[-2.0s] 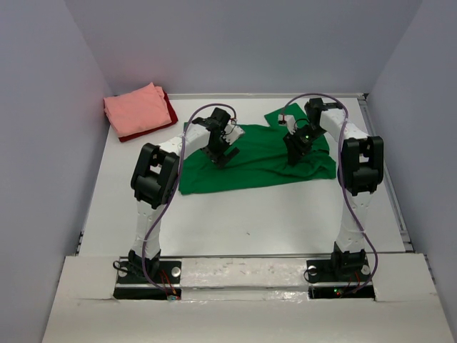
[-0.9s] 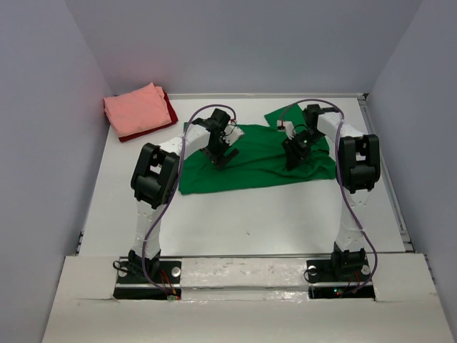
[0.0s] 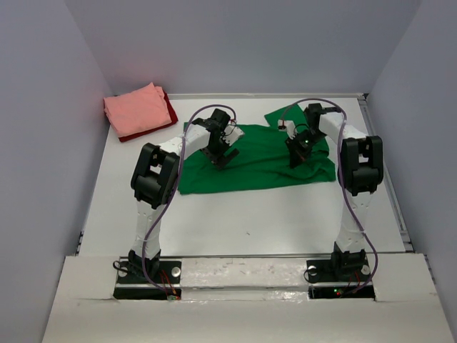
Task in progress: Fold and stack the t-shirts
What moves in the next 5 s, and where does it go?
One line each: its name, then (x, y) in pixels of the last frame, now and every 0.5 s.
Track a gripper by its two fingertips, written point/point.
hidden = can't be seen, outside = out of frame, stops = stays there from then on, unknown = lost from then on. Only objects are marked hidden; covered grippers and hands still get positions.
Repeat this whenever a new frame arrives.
robot's left gripper: (207, 155)/(221, 170) (207, 155)/(221, 170) (207, 156)/(221, 170) (208, 156)/(222, 171) (211, 158)/(224, 173) (208, 170)/(220, 185) (207, 171)/(219, 187) (203, 168)/(215, 184) stops
robot's right gripper: (291, 167)/(291, 167) (292, 160)/(292, 160) (294, 158)/(294, 158) (289, 162)/(300, 150) (300, 138)/(316, 124) (309, 160)/(327, 150) (317, 167)/(336, 161) (324, 167)/(345, 161) (328, 155)/(351, 149) (326, 173)/(347, 167) (315, 165)/(335, 158)

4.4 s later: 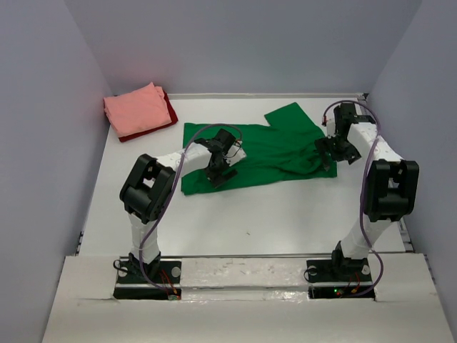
robot's left gripper: (203, 167)/(214, 185) (203, 167)/(215, 185) (203, 167)/(215, 185) (203, 168)/(214, 185) (199, 170)/(210, 188) (194, 175)/(205, 193) (192, 176)/(203, 195) (209, 149)/(222, 168) (212, 158)/(224, 176) (213, 161)/(225, 179) (214, 162)/(226, 180)
robot's right gripper: (328, 170)/(351, 163) (316, 167)/(336, 161) (313, 169)/(332, 162) (314, 177)/(334, 169) (324, 185)/(344, 177) (329, 195)/(350, 186) (329, 188)/(350, 181) (313, 159)/(329, 154) (293, 175)/(301, 171) (292, 179)/(299, 176) (293, 180)/(294, 180)

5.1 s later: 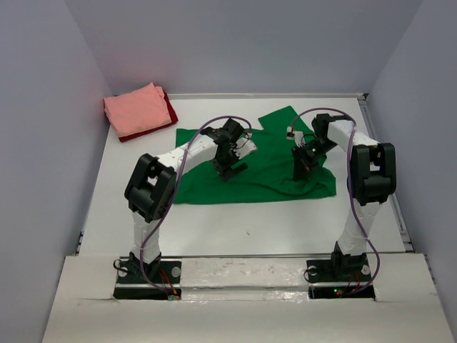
robot's left gripper: (215, 162)/(226, 180) (214, 163)/(226, 181) (215, 163)/(226, 181) (215, 163)/(226, 182) (215, 164)/(226, 182) (216, 164)/(227, 183) (216, 165)/(227, 183) (217, 166)/(228, 184) (216, 165)/(227, 184) (199, 147)/(214, 163) (199, 149)/(214, 164)
robot's right gripper: (294, 180)/(294, 180) (293, 176)/(293, 176) (289, 169)/(289, 169) (288, 164)/(288, 164) (289, 156)/(289, 156) (288, 163)/(288, 163) (283, 169)/(292, 163) (287, 153)/(296, 146) (300, 165)/(306, 161) (301, 169)/(307, 165) (299, 171)/(305, 168)

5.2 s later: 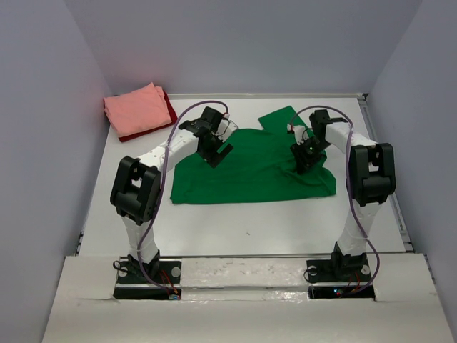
robot's right gripper: (299, 173)/(304, 170) (301, 176)/(301, 176) (305, 165)/(305, 165) (310, 165)/(310, 165) (312, 164)/(312, 164) (301, 173)/(317, 163) (302, 159)/(319, 148) (304, 160)/(321, 149) (306, 166)/(324, 154) (304, 169)/(320, 157) (300, 162)/(316, 151)

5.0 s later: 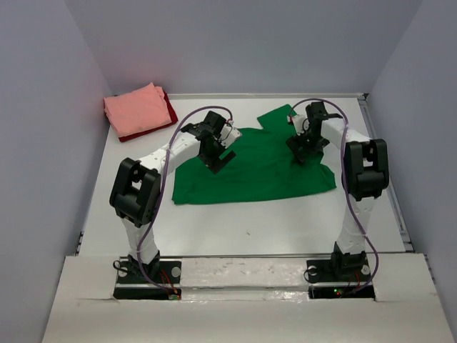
robot's left gripper: (202, 155)/(217, 171) (201, 154)/(216, 171) (199, 144)/(215, 160) (176, 132)/(195, 145) (170, 139)/(189, 150) (171, 120)/(189, 129) (175, 123)/(193, 131) (178, 129)/(195, 136) (174, 128)/(191, 134) (178, 129)/(190, 133) (179, 131)/(189, 135)
robot's right gripper: (300, 163)/(316, 151) (302, 162)/(318, 150) (310, 148)/(328, 134) (300, 127)/(319, 114) (295, 125)/(313, 114) (298, 118)/(316, 107) (299, 118)/(318, 107) (299, 117)/(318, 106) stops

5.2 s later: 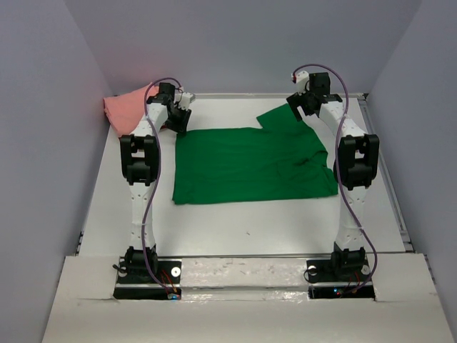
robot's left gripper: (181, 132)/(186, 134) (183, 133)/(183, 133) (183, 133)/(183, 133) (184, 135)/(184, 135) (188, 136)/(188, 136) (191, 136)/(191, 136) stops
robot's right gripper: (300, 114)/(319, 103) (300, 115)/(319, 104) (295, 118)/(314, 107) (285, 115)/(303, 105) (282, 117)/(299, 108) (281, 113)/(298, 104) (280, 112)/(297, 103) (280, 111)/(294, 103) (280, 116)/(292, 110) (292, 119)/(297, 117) (293, 122)/(293, 122)

